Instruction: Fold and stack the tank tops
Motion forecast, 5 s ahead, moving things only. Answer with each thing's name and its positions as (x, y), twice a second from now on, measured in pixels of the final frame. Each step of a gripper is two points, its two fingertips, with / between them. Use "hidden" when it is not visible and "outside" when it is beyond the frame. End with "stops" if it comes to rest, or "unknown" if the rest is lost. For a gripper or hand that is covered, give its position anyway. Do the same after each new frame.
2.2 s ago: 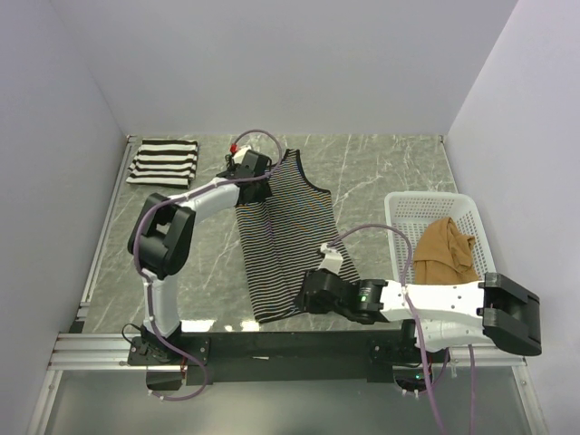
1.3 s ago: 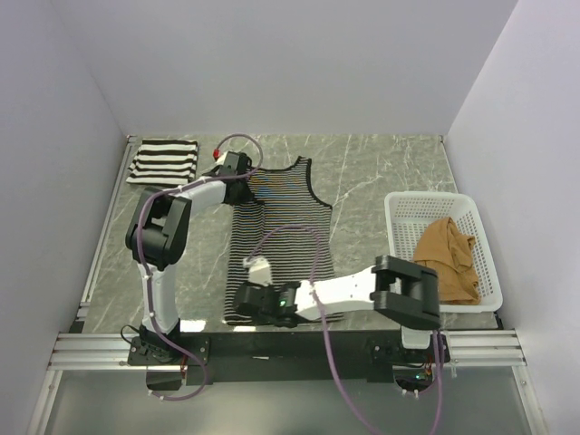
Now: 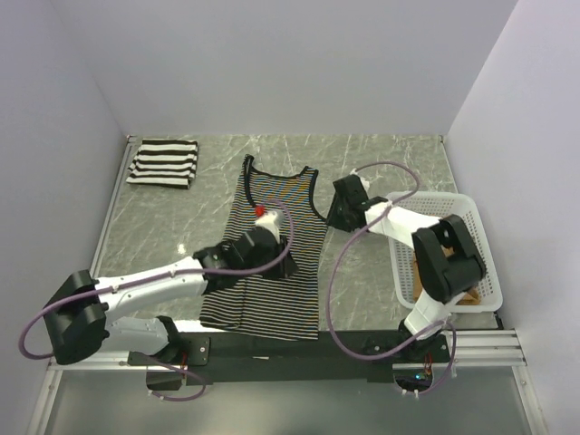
thin-striped tank top: (268, 258) (268, 258) (269, 258) (272, 256) (278, 254) (282, 253) (283, 251) (285, 249) (280, 247) (275, 247) (273, 247)
robot's left gripper: (291, 267)/(298, 267) (304, 306)/(315, 309) (313, 321)/(325, 326) (317, 329)/(324, 332) (321, 328)/(322, 328) (326, 328)/(334, 332) (328, 329)/(328, 329) (319, 318)/(319, 318) (283, 309)/(283, 309) (263, 311)/(263, 311) (259, 313)/(259, 313)
robot's right gripper: (327, 223)/(334, 225) (328, 223)/(331, 224) (330, 223)/(330, 223) (331, 222)/(331, 222) (341, 221)/(341, 221) (342, 221)/(342, 221) (343, 220)/(343, 220) (350, 219)/(350, 219) (316, 200)/(316, 200) (295, 204)/(295, 204) (291, 204)/(291, 204)

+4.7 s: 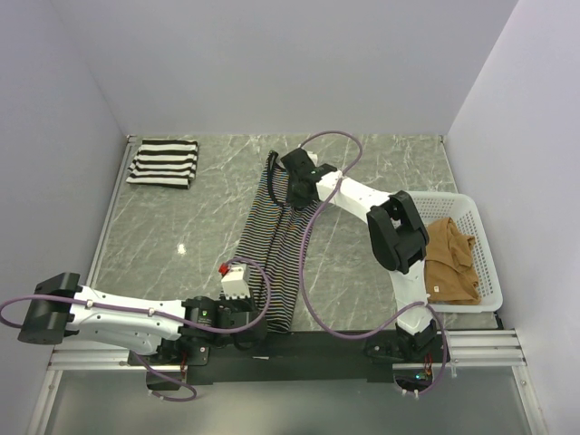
thin-striped tank top: (274, 247) (272, 247) (272, 247) (274, 244) (280, 232) (283, 226) stops
robot's left gripper: (260, 313)/(260, 313) (256, 314)/(259, 314) (252, 288)/(259, 287) (262, 222)/(264, 221) (275, 194)/(276, 193) (280, 180)/(285, 177) (264, 186)/(268, 184) (240, 276)/(250, 272) (232, 283)/(243, 277) (235, 282)/(244, 278) (241, 281)/(245, 279)
robot's right gripper: (293, 204)/(293, 204) (288, 202)/(288, 202) (291, 202)/(301, 204) (305, 207)/(307, 208) (306, 182)/(310, 183) (304, 167)/(316, 171) (317, 202)/(329, 204) (311, 279)/(324, 280) (306, 285)/(319, 287) (301, 289)/(311, 290) (310, 292)/(310, 292)

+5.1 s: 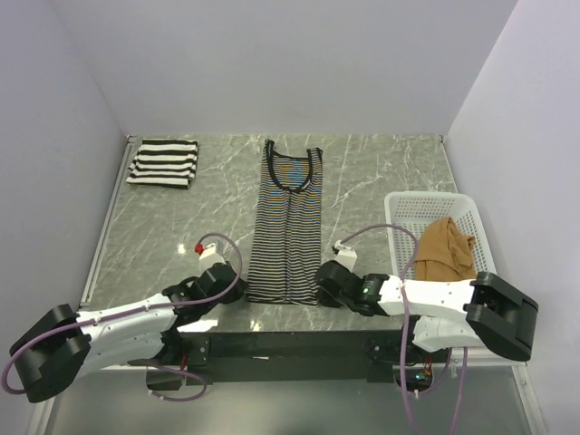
thin-striped tank top: (287, 229) (293, 234) (295, 218) (295, 209) (295, 206) (295, 206) (295, 206) (294, 210) (290, 240) (284, 237) (277, 229)
robot's left gripper: (247, 284)/(247, 284) (255, 297)/(255, 297) (261, 243)/(261, 243) (263, 188)/(267, 187) (251, 197)/(261, 192) (249, 244)/(262, 238) (253, 242)/(261, 237) (257, 241)/(257, 241) (255, 271)/(255, 271) (250, 267)/(250, 267) (243, 202)/(243, 202)
robot's right gripper: (317, 296)/(317, 296) (325, 311)/(325, 311) (331, 260)/(331, 260) (321, 199)/(326, 200) (319, 208)/(334, 211) (316, 243)/(330, 247) (314, 246)/(323, 250) (319, 250)/(319, 250) (314, 283)/(314, 283) (314, 278)/(314, 278) (312, 207)/(312, 207)

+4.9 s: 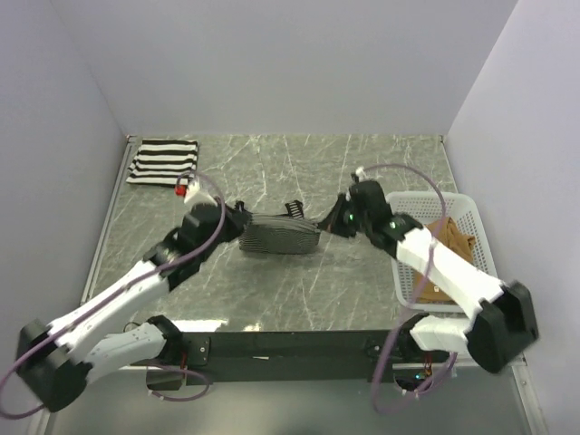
thin-striped tank top: (279, 231) (272, 222) (265, 212) (262, 208) (261, 208) (248, 195) (231, 177) (211, 164) (188, 155) (175, 151) (169, 155)
robot's left gripper: (248, 215)/(248, 215) (227, 179)/(235, 172) (213, 201)/(226, 189) (218, 223)/(233, 212) (226, 213)/(236, 207) (231, 205)/(231, 205) (206, 168)/(206, 168) (190, 142)/(190, 142) (161, 135)/(161, 135) (150, 137)/(150, 137) (137, 152)/(139, 151)
robot's right gripper: (319, 226)/(319, 226) (294, 177)/(306, 182) (290, 204)/(304, 204) (291, 224)/(303, 223) (291, 224)/(302, 224) (289, 223)/(305, 221) (291, 192)/(308, 192) stops

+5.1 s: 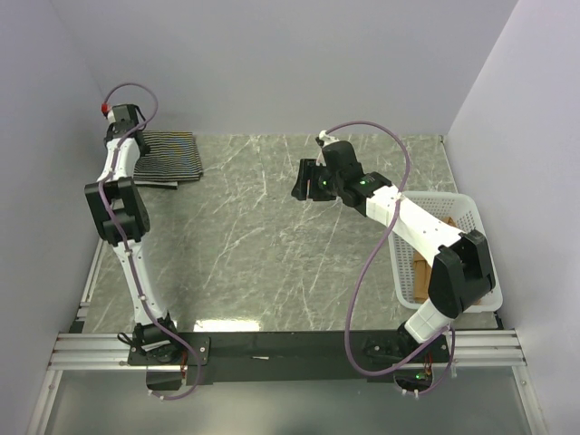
brown tank top: (446, 264) (446, 264) (446, 264) (446, 264) (445, 235) (423, 195) (346, 194) (313, 242) (313, 242) (313, 241) (316, 235)
robot's left gripper: (132, 158)/(139, 154) (116, 157)/(138, 139) (211, 165)/(240, 155) (264, 199)/(293, 200) (266, 201)/(294, 203) (249, 187)/(277, 188) (226, 183)/(255, 180) (258, 249)/(278, 247) (298, 289)/(323, 296) (306, 285)/(327, 290) (308, 277)/(308, 277)
robot's right gripper: (293, 192)/(309, 192) (309, 191)/(328, 192) (392, 198)/(415, 215) (435, 230)/(449, 253) (443, 237)/(443, 237) (440, 150)/(440, 150) (337, 168)/(352, 173) (331, 239)/(347, 242) (348, 248)/(365, 254) (349, 248)/(365, 255) (356, 248)/(356, 248)

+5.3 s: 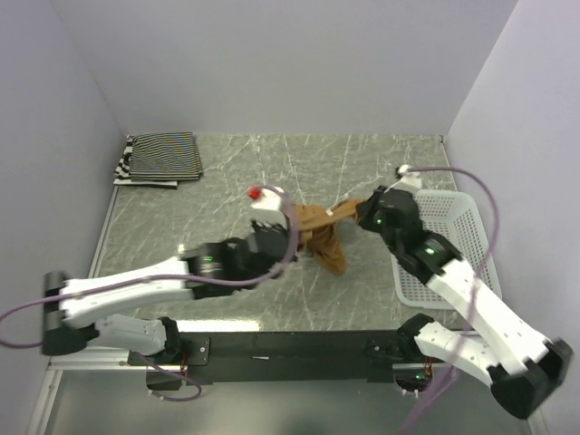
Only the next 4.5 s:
brown tank top: (317, 232) (339, 221) (266, 237) (254, 222) (251, 218) (251, 218) (251, 218) (251, 218) (257, 219) (267, 219)
robot's left gripper: (298, 233)/(298, 233) (259, 176)/(259, 176) (224, 130)/(224, 130) (201, 157)/(217, 146) (177, 183)/(188, 169) (170, 233)/(182, 219) (169, 241)/(181, 228) (172, 245)/(183, 234) (179, 246)/(187, 238) (206, 262)/(219, 253)
robot's right gripper: (360, 205)/(360, 205) (415, 155)/(415, 155) (328, 144)/(328, 144) (292, 140)/(309, 142) (319, 236)/(328, 237) (303, 273)/(312, 275) (297, 274)/(304, 275) (293, 275)/(299, 276) (317, 268)/(317, 268) (348, 247)/(348, 247)

